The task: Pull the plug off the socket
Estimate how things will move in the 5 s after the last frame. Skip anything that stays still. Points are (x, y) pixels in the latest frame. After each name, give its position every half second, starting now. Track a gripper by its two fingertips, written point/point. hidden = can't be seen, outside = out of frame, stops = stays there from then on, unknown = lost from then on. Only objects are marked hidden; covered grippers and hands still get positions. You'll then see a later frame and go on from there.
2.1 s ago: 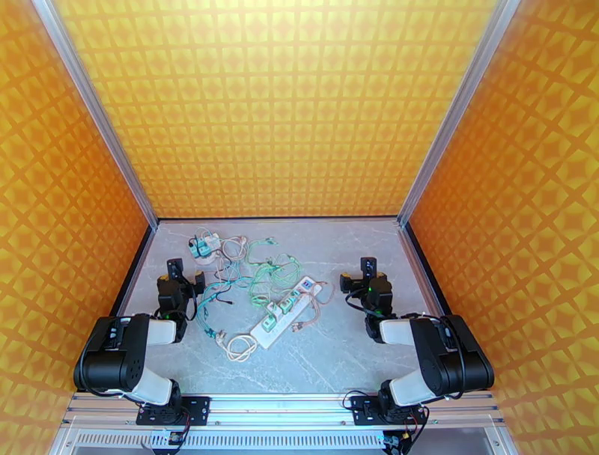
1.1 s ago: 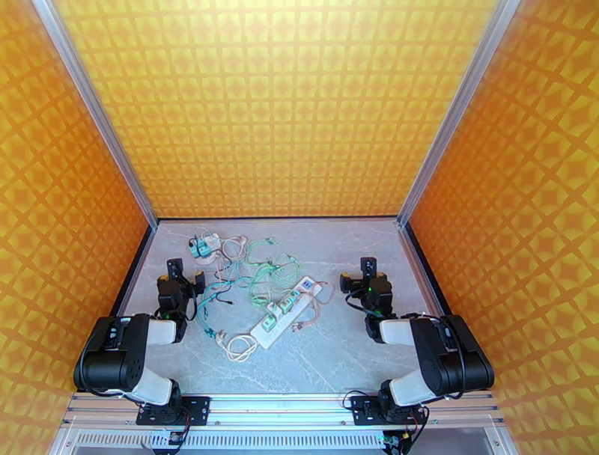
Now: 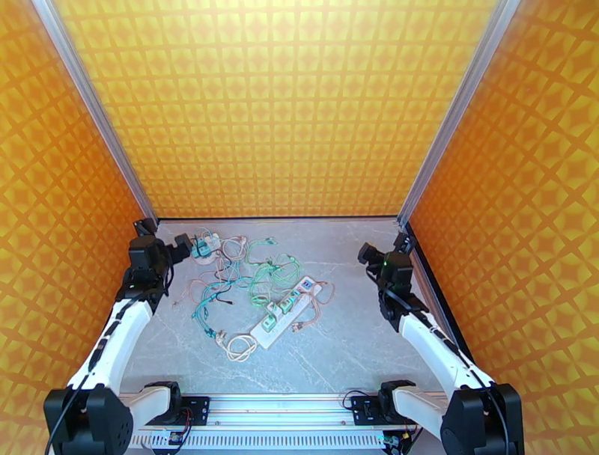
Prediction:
white power strip: (286, 312) (286, 311) (285, 311) (284, 308) (282, 302) (281, 300) (281, 300) (286, 298) (295, 294) stops
green charger with pink cable: (285, 305) (285, 305) (285, 304) (283, 302) (281, 296) (280, 293) (280, 293) hidden hidden hidden hidden
teal charger: (294, 296) (293, 295) (292, 295) (291, 292) (287, 285) (285, 283) (285, 283) (290, 281) (300, 278) stops
left gripper: (168, 257)/(191, 246) (185, 273)/(210, 264) (202, 289)/(228, 282) (216, 299)/(244, 294) (229, 300)/(256, 297) (241, 305)/(266, 307) (256, 310)/(275, 316) (269, 309)/(283, 315) (279, 305)/(293, 310) stops
right gripper: (359, 254)/(381, 264) (335, 276)/(350, 282) (311, 299)/(320, 300) (299, 303)/(303, 302) (304, 279)/(308, 279) (309, 276)/(313, 276) (311, 284)/(314, 284) (308, 289)/(312, 289) (305, 292)/(309, 292) stops

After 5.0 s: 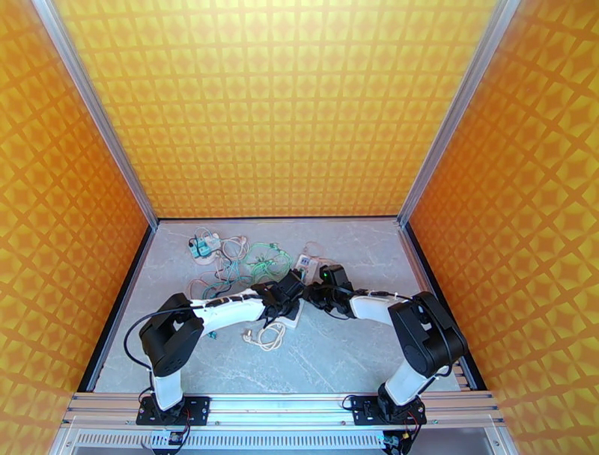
left gripper: (283, 303)/(296, 308) (282, 297)/(295, 302) (268, 296)/(281, 300) (243, 301)/(256, 305) (242, 303)/(259, 308) (243, 299)/(268, 305) (250, 288)/(275, 292) (258, 286)/(282, 291) (269, 287)/(291, 295) (279, 286)/(300, 295) (283, 288)/(298, 294)
right gripper: (303, 292)/(307, 292) (302, 292)/(306, 292) (304, 288)/(307, 288) (308, 281)/(312, 281) (312, 287)/(316, 287) (313, 287)/(316, 287) (313, 288)/(316, 288) (313, 290)/(317, 290) (315, 293)/(318, 293) stops

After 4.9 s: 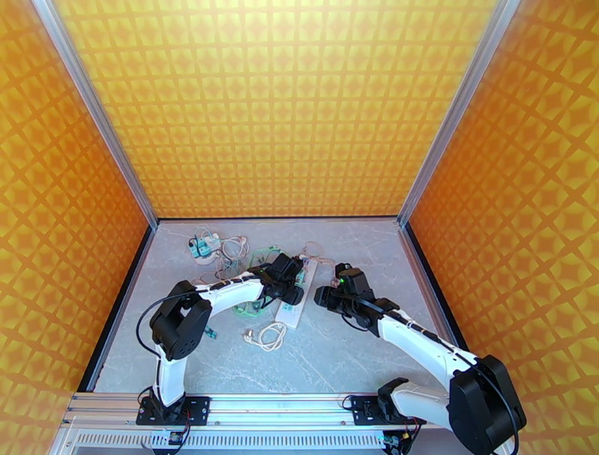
left gripper: (283, 288)/(298, 294) (283, 288)/(298, 294) (283, 288)/(298, 294) (283, 288)/(298, 294) (283, 288)/(298, 294) (279, 286)/(294, 292) (274, 283)/(289, 287) (259, 280)/(274, 285) (256, 272)/(271, 274) (254, 274)/(273, 275) (248, 278)/(270, 277)
right gripper: (315, 296)/(319, 296) (308, 298)/(312, 298) (306, 298)/(310, 298) (304, 295)/(308, 295) (303, 293)/(306, 293) (302, 293)/(306, 293) (301, 292)/(305, 292) (306, 292)/(310, 292) (314, 289)/(318, 289) (321, 294)/(328, 295) (315, 292)/(326, 295)

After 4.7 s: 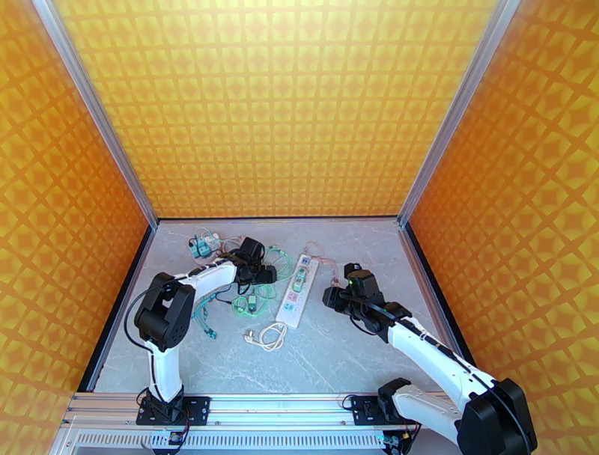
left gripper: (254, 275)/(274, 275) (244, 280)/(267, 278) (235, 284)/(261, 282) (230, 288)/(257, 286) (241, 293)/(266, 291) (260, 298)/(284, 295) (276, 296)/(291, 295) (292, 295)/(299, 295) (294, 295)/(299, 295) (292, 292)/(298, 292) (279, 280)/(286, 279)
right gripper: (324, 296)/(332, 298) (310, 290)/(323, 293) (296, 284)/(313, 288) (289, 282)/(306, 285) (294, 282)/(307, 284) (299, 282)/(313, 282) (299, 282)/(312, 282) (299, 283)/(312, 283) (298, 276)/(311, 276) (301, 268)/(314, 268) (317, 261)/(330, 261)

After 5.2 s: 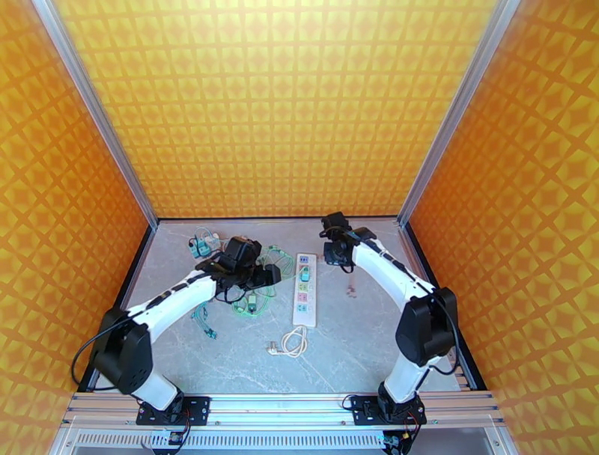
left gripper: (270, 276)/(278, 275) (264, 276)/(273, 275) (262, 273)/(278, 272) (261, 270)/(282, 270) (269, 270)/(292, 270) (285, 272)/(305, 273) (297, 273)/(314, 275) stops
right gripper: (327, 257)/(340, 257) (333, 264)/(346, 264) (332, 265)/(349, 267) (332, 266)/(353, 270) (330, 268)/(349, 272) (327, 271)/(341, 273) (325, 272)/(333, 273) (319, 271)/(324, 271) (315, 271)/(318, 272) stops

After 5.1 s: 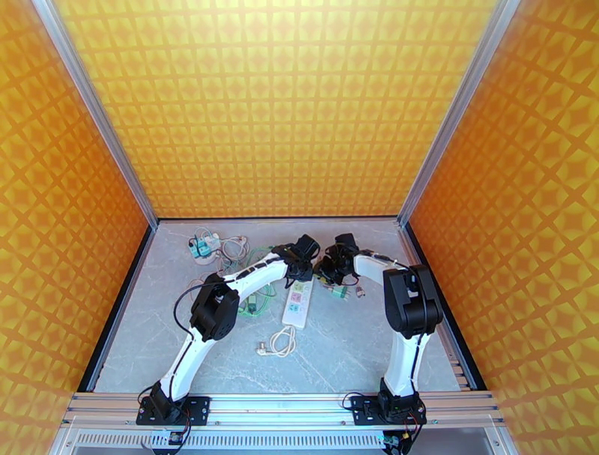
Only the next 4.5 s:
white power strip: (299, 290) (296, 282) (296, 287) (295, 292) (295, 293) (295, 293) (295, 293) (295, 293) (299, 294) (317, 300)
green charger with pink cable: (339, 291) (340, 292) (341, 294) (341, 294) (342, 294) (342, 294) (343, 295) (346, 296) stops
left gripper: (297, 271)/(310, 274) (291, 261)/(304, 264) (291, 267)/(304, 270) (292, 272)/(305, 275) (292, 273)/(305, 276) (293, 275)/(306, 278) (287, 273)/(300, 276) (276, 270)/(289, 273) (278, 281)/(291, 284) (297, 284)/(310, 288)
right gripper: (313, 271)/(315, 272) (315, 274)/(318, 276) (313, 274)/(315, 276) (308, 275)/(310, 278) (306, 275)/(308, 278) (306, 275)/(308, 278) (307, 275)/(309, 278) (308, 274)/(310, 277) (312, 259)/(314, 262) (321, 258)/(322, 261)

